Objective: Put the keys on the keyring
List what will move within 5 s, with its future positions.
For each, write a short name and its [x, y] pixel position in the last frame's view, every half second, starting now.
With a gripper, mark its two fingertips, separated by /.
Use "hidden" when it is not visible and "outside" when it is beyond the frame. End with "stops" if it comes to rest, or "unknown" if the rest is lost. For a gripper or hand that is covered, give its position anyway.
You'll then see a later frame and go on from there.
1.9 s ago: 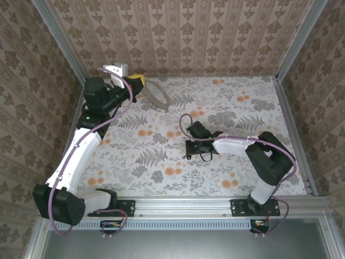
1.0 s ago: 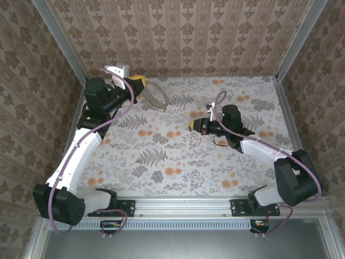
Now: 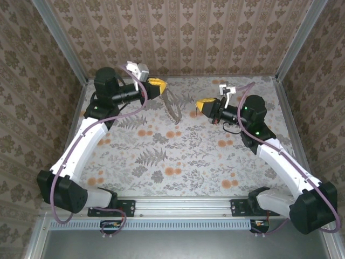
large metal keyring plate: [171, 104] [175, 105] [178, 107] [181, 108] [182, 107] [183, 107] [184, 106] [183, 106] [184, 107] [182, 106] [184, 104]
key with black tag: [197, 110] [192, 104] [188, 99] [184, 94] [183, 94] [186, 94] [188, 94] [188, 94] [185, 93] stops
robot's left gripper: [165, 85]/[165, 85] [174, 87]/[174, 87] [179, 88]/[179, 88] [179, 88]/[179, 88] [179, 88]/[179, 88] [179, 87]/[179, 87] stops
robot's right gripper: [198, 102]/[198, 102] [198, 86]/[199, 86] [189, 83]/[189, 83] [184, 85]/[184, 85] [183, 85]/[183, 85] [184, 88]/[184, 88] [190, 86]/[191, 86] [190, 86]/[191, 86] [186, 86]/[186, 86] [184, 85]/[184, 84] [187, 83]/[187, 83]

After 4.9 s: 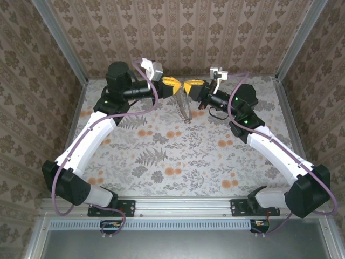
large metal keyring plate: [184, 104] [185, 104] [184, 104] [183, 103] [184, 103] [184, 103] [184, 101] [184, 100] [184, 99] [184, 97] [180, 98]
key with black tag: [184, 93] [186, 93] [186, 93] [186, 93] [187, 93] [187, 92] [187, 89] stops
robot's left gripper: [180, 85]/[180, 85] [181, 86]/[181, 86] [181, 85]/[181, 85] [181, 83]/[181, 83] [182, 83]/[182, 83] [182, 83]/[182, 83] [181, 79]/[181, 79] [181, 76]/[181, 76] stops
robot's right gripper: [186, 83]/[186, 83] [187, 84]/[188, 84] [187, 86]/[187, 86] [187, 85]/[187, 85] [187, 85]/[188, 83] [195, 82]/[197, 79] [196, 79]/[198, 75] [194, 79]/[195, 77] [190, 80]/[190, 78] [186, 79]/[187, 77] [185, 78]/[185, 78]

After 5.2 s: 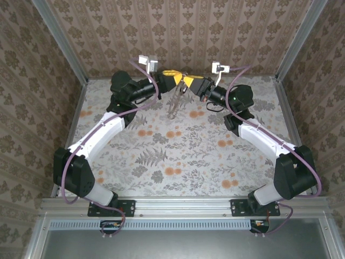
large metal keyring plate: [177, 99] [176, 100] [181, 101] [181, 102] [184, 103] [184, 102] [182, 102] [183, 102] stops
key with black tag: [184, 89] [185, 92] [188, 94] [190, 94] [193, 94] [191, 93] [190, 93] [189, 94] [190, 94] stops
robot's left gripper: [181, 75]/[181, 75] [177, 75]/[177, 75] [169, 69]/[171, 72] [156, 63]/[165, 72] [156, 59]/[165, 67] [166, 61]/[170, 66] [174, 71]/[174, 72] [181, 78]/[181, 79] [182, 82]/[182, 83] [184, 84]/[184, 85] [185, 87]/[185, 87]
robot's right gripper: [185, 78]/[185, 78] [186, 82]/[186, 82] [189, 84]/[189, 84] [190, 83]/[190, 83] [193, 82]/[193, 82] [187, 84]/[187, 84] [188, 83]/[188, 83] [187, 84]/[187, 84] stops

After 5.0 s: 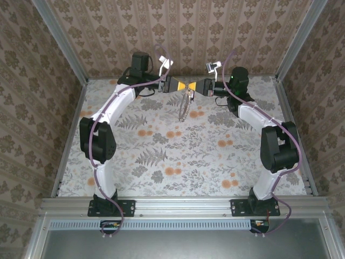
large metal keyring plate: [184, 104] [185, 104] [185, 104] [185, 105] [185, 105] [185, 103] [186, 101] [187, 99] [186, 98] stops
key with black tag: [192, 96] [192, 96] [192, 96] [192, 96] [192, 95] [191, 94] [191, 93] [190, 91] [190, 89] [190, 87] [190, 85]
robot's left gripper: [185, 87]/[185, 87] [180, 83]/[181, 84] [185, 85]/[186, 86] [187, 86]/[187, 87] [188, 87]/[188, 87] [188, 87]/[188, 87] [187, 84]/[187, 84] [188, 82]/[188, 82] [188, 82]/[188, 82] [187, 81]/[187, 81] [187, 78]/[187, 78]
robot's right gripper: [189, 86]/[189, 86] [189, 86]/[189, 86] [189, 86]/[189, 86] [189, 86]/[189, 86] [189, 86]/[190, 86] [196, 88]/[197, 88] [195, 86]/[196, 87] [190, 87]/[190, 87] [190, 88]/[190, 88] [188, 91]/[188, 91] [201, 80]/[202, 82]

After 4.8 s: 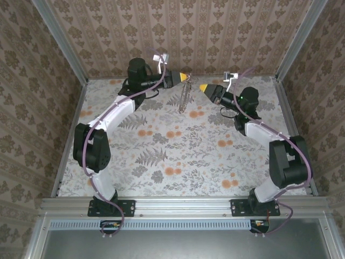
large metal keyring plate: [185, 96] [186, 97] [186, 98] [187, 98] [187, 99] [185, 99] [182, 102] stops
key with black tag: [190, 85] [190, 86] [190, 86] [190, 87] [189, 88] [188, 90] [185, 92] stops
robot's left gripper: [186, 77]/[186, 77] [189, 81]/[189, 81] [187, 79]/[187, 79] [186, 79]/[186, 79] [186, 79]/[186, 79] [176, 77]/[180, 75] [170, 73]/[172, 73] [177, 82]/[178, 82] [178, 83]/[180, 83] [181, 84]/[182, 84] [182, 83]/[182, 83]
robot's right gripper: [200, 87]/[201, 88] [198, 73]/[199, 74] [195, 74]/[197, 76] [188, 79]/[189, 80] [189, 78]/[189, 78] [188, 80]/[188, 80] [185, 81]/[185, 81] stops

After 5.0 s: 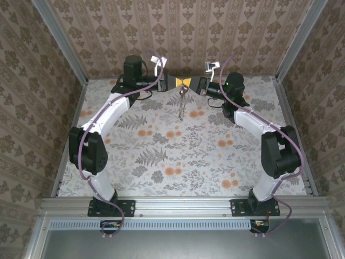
large metal keyring plate: [182, 101] [188, 103] [185, 101] [183, 100] [182, 99] [181, 97] [183, 96] [188, 97] [187, 97] [188, 97] [184, 97]
key with black tag: [184, 91] [187, 91] [186, 91] [185, 92] [185, 91] [186, 88] stops
robot's left gripper: [182, 83]/[182, 83] [185, 83]/[185, 83] [185, 81]/[185, 81] [185, 80]/[185, 80] [185, 81]/[185, 81] [184, 80]/[184, 80] [184, 76]/[184, 76] [187, 77]/[187, 77] [186, 77]/[186, 77] [186, 77]/[186, 77] [183, 78]/[185, 77]
robot's right gripper: [184, 81]/[184, 81] [187, 83]/[188, 84] [189, 88]/[190, 89] [189, 88]/[189, 89] [184, 90]/[184, 90] [191, 95]/[192, 96] [197, 78]/[199, 78] [191, 77]/[192, 78] [190, 76]/[191, 77] stops

